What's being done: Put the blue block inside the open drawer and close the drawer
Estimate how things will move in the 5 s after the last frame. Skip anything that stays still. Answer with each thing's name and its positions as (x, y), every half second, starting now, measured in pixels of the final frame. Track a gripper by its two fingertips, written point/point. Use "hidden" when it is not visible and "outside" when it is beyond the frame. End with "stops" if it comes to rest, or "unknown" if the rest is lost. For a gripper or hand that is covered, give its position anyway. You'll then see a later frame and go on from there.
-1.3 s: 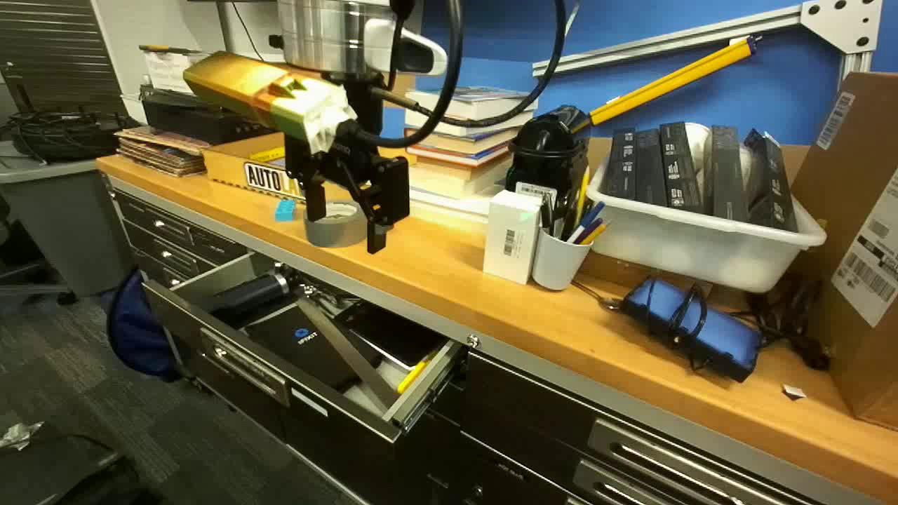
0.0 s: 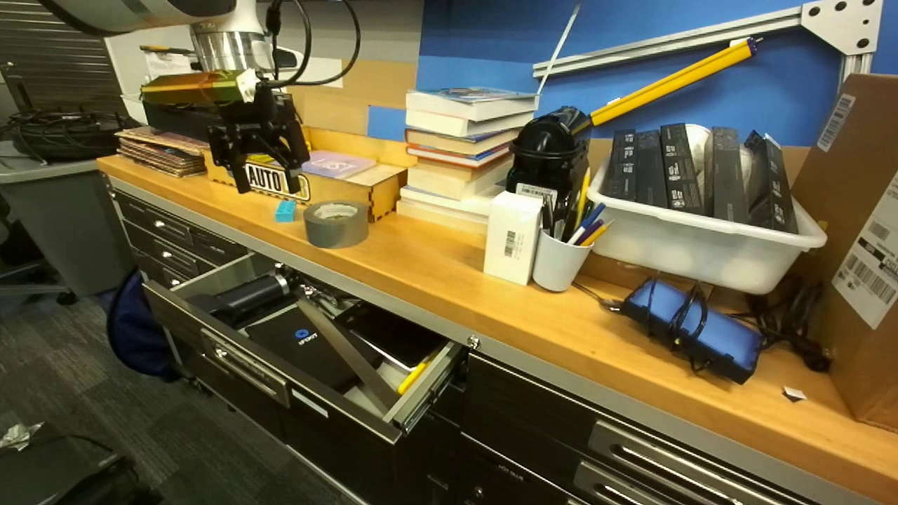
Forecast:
blue block: (285, 210) (285, 210) (285, 210) (281, 215) (274, 224) (267, 234) (264, 282) (307, 331) (307, 331) hidden hidden
black drawer with metal handle: (302, 345) (302, 345) (302, 345) (302, 345) (302, 345) (302, 345) (302, 345) (302, 345) (302, 345) (314, 344) (327, 342)
gripper: (295, 192)/(249, 193) (308, 198)/(266, 199) (300, 212)/(259, 210) (299, 213)/(275, 211) (297, 219)/(282, 218) (290, 237)/(274, 236) (291, 284)/(277, 280) (327, 305)/(298, 289) (277, 358)/(241, 334) (260, 433)/(219, 402) (260, 444)/(228, 408)

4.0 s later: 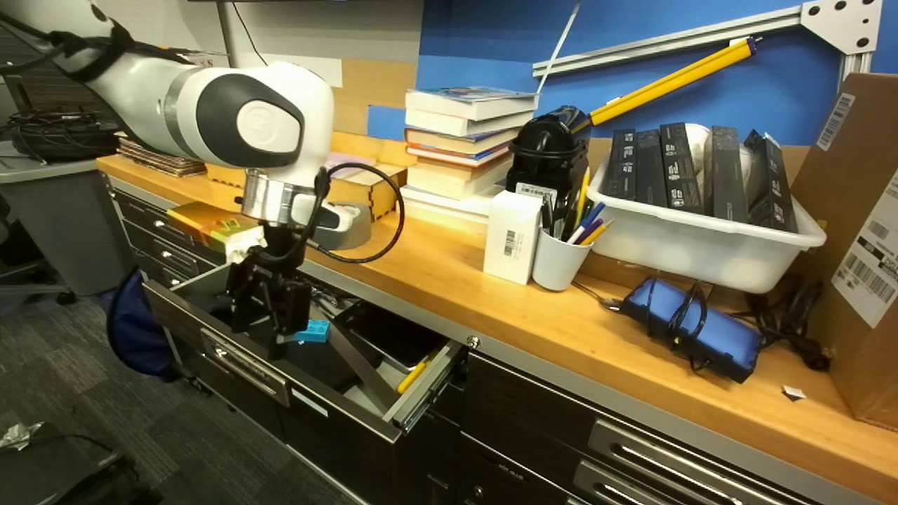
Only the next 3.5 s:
black drawer with metal handle: (302, 345) (314, 344) (327, 342) (339, 341) (353, 335) stops
gripper: (277, 358)/(241, 334) (260, 433)/(219, 402) (260, 444)/(228, 408) (285, 405)/(271, 364) (311, 380)/(309, 339) (324, 375)/(331, 333) (309, 347)/(298, 310) (256, 304)/(233, 275)

